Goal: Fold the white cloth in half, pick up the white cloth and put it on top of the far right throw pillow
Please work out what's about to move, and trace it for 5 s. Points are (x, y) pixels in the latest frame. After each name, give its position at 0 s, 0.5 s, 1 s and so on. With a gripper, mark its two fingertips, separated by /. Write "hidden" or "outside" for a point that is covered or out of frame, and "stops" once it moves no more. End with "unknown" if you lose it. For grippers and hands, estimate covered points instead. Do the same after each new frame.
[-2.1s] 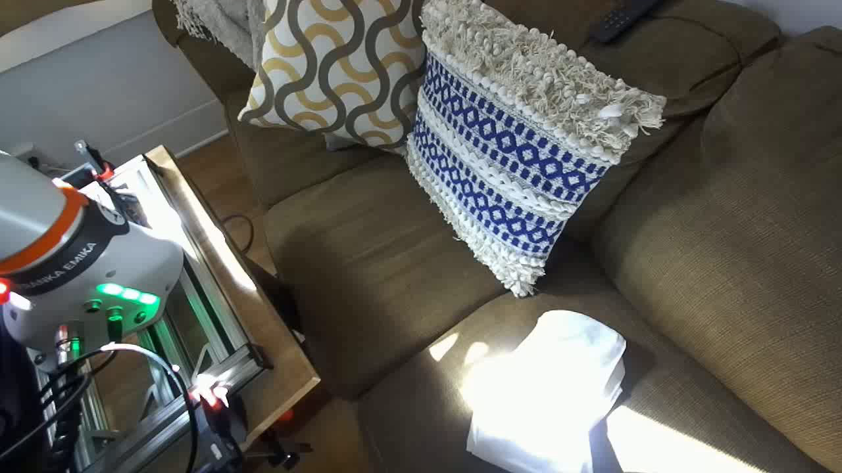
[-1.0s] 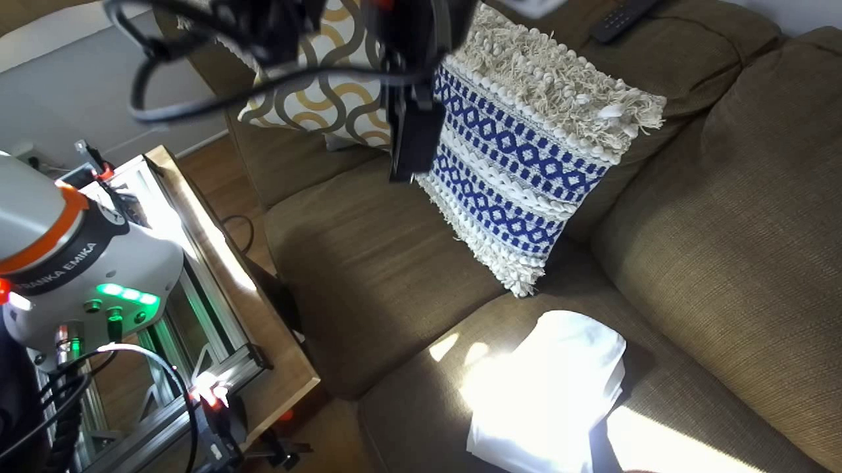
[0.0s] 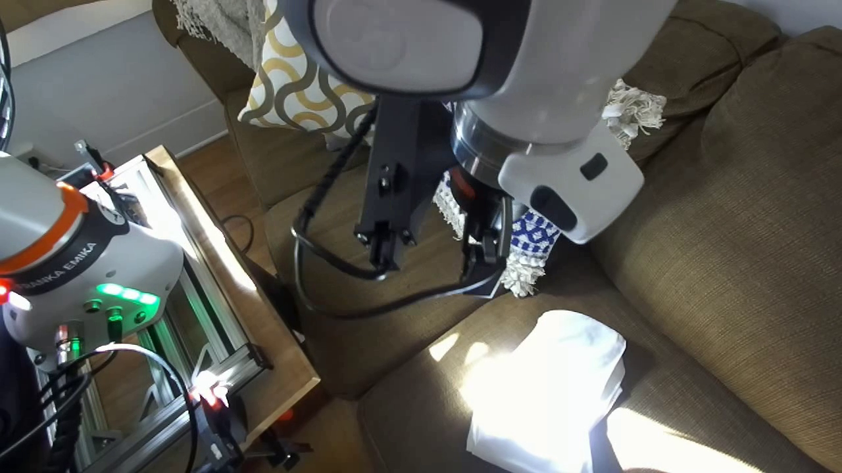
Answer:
white cloth: (549, 397) (549, 397) (549, 397) (549, 397) (549, 397) (549, 397) (549, 397) (549, 397) (549, 397) (552, 400) (555, 420)
gripper: (466, 283)/(466, 218) (471, 412)/(483, 345) (460, 429)/(475, 366) (447, 438)/(467, 380) outside/(496, 430) outside/(527, 435) outside/(522, 432) outside/(518, 445) outside/(515, 449) outside/(529, 471) outside

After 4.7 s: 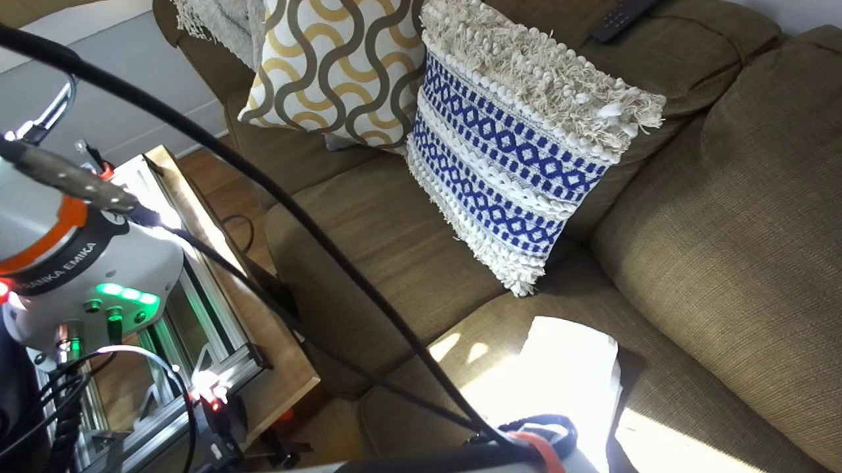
white cloth: (558, 405) (553, 434) (555, 444) (558, 425) (556, 417) (555, 413) (555, 413) (555, 413) (555, 413) (561, 411) (568, 375)
gripper: outside outside (540, 411)/(540, 407) (540, 378)/(539, 369) (565, 427)/(563, 385) outside/(551, 416) (523, 467)/(526, 410) (509, 470)/(518, 415) (503, 444)/(512, 407) (519, 428)/(522, 418) (548, 390)/(548, 384)

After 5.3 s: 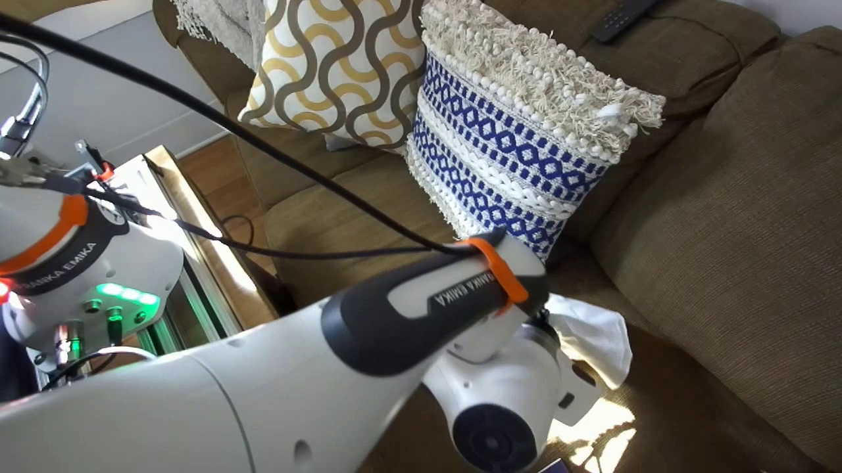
white cloth: (572, 340) (601, 240) (631, 141) (651, 40) (632, 3) hidden hidden (576, 4) (555, 16) hidden (576, 24)
gripper: (542, 324)/(541, 317) (531, 278)/(528, 272) (556, 193)/(551, 188) (592, 19)/(584, 17) outside outside outside outside outside outside outside

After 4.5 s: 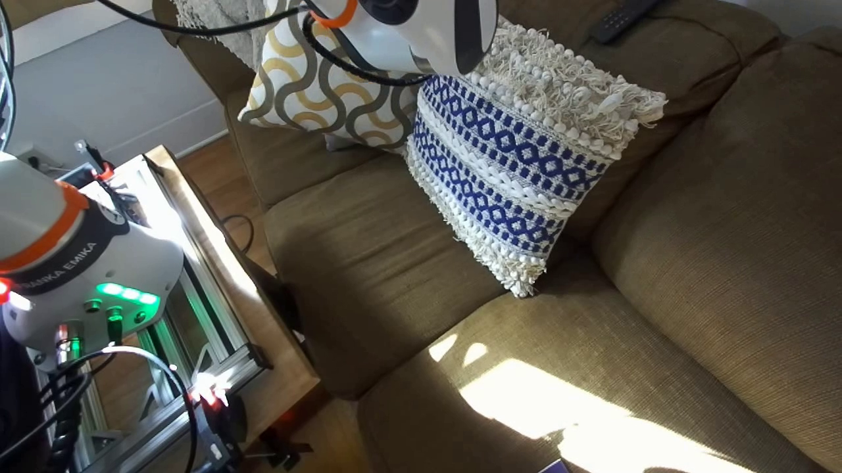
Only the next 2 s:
white cloth: hidden (576, 24) (571, 23) (563, 21) (555, 20)
gripper: outside outside (532, 6)/outside outside outside

